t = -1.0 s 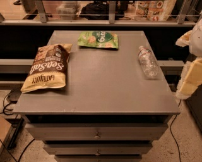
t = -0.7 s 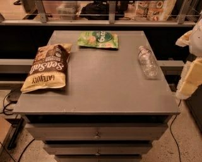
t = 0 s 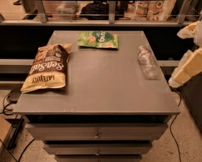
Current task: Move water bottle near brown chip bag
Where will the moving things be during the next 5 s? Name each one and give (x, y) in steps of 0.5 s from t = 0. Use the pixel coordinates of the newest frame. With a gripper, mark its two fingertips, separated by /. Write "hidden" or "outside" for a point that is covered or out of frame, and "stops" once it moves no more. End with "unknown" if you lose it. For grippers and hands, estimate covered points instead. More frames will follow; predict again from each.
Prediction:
clear plastic water bottle: (148, 63) (148, 63) (148, 63) (148, 63) (148, 63) (146, 62) (144, 61) (142, 60) (139, 57) (130, 48) (125, 44)
robot gripper: (172, 84)/(179, 35) (161, 74)/(173, 30) (155, 71)/(170, 33) (149, 71)/(168, 39) (141, 68)/(165, 47) (139, 69)/(158, 52) (137, 69)/(151, 57) (136, 69)/(145, 61) (136, 68)/(142, 61) (129, 61)/(135, 54) (126, 57)/(131, 50)

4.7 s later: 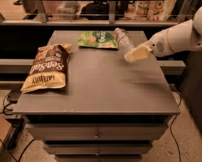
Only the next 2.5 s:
clear plastic water bottle: (126, 45) (125, 44) (112, 48) (95, 55) (80, 64) (77, 66)
robot gripper: (126, 58)/(132, 51) (125, 57)/(131, 50) (114, 61)/(119, 53) (99, 68)/(104, 59) (85, 76)/(90, 67) (81, 77)/(86, 69)

